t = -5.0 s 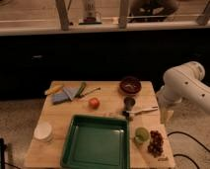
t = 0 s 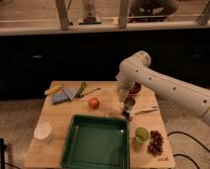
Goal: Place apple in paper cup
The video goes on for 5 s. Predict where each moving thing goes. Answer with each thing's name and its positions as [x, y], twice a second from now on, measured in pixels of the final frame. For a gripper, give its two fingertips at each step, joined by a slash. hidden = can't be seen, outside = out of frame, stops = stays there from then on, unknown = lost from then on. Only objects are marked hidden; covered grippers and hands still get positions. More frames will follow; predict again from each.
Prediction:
robot's right gripper: [121, 101]/[117, 81] [114, 101]/[110, 80] [108, 100]/[103, 80] [103, 99]/[97, 80] [101, 100]/[93, 81] [100, 100]/[92, 82] [101, 104]/[92, 86] [100, 105]/[91, 87] [99, 107]/[91, 90] [97, 110]/[89, 93] [97, 112]/[89, 95]

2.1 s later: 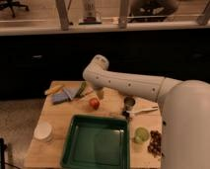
robot's right gripper: [101, 100]/[93, 81] [101, 101]/[93, 83] [101, 104]/[92, 86] [100, 105]/[91, 88] [99, 107]/[90, 90] [97, 110]/[89, 94] [98, 113]/[89, 96] [98, 111]/[91, 98] [95, 106]/[93, 103] [94, 102]/[93, 101] [93, 99]/[92, 98]

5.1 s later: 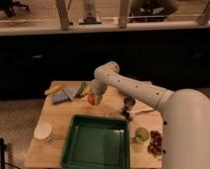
red apple: [93, 99] [89, 98] [85, 97] [81, 97] [77, 96] [73, 95] [69, 95] [67, 97] [64, 99] [62, 101] [59, 103]
robot's right gripper: [92, 99]/[92, 98] [89, 98]/[88, 97] [85, 96]/[84, 95] [79, 95]/[79, 94] [74, 94]/[74, 93] [70, 94]/[69, 93] [66, 94]/[65, 93] [60, 96]/[59, 95] [57, 98]/[56, 97] [54, 101]/[53, 100] [50, 104]/[49, 103]

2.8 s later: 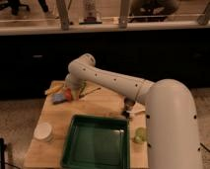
red apple: [70, 94] [68, 96] [65, 98] [63, 101] [60, 103] [57, 105] [55, 107] [52, 109] [50, 111] [47, 113] [46, 114]
robot's right gripper: [68, 94]/[67, 93] [64, 95]/[63, 94] [58, 97]/[57, 96] [56, 99]/[55, 98] [51, 103]/[50, 102] [47, 107]/[46, 106] [47, 110]/[45, 109] [47, 112]/[46, 111] [47, 114]/[46, 113] [45, 114]/[44, 114] [40, 117]/[39, 116]

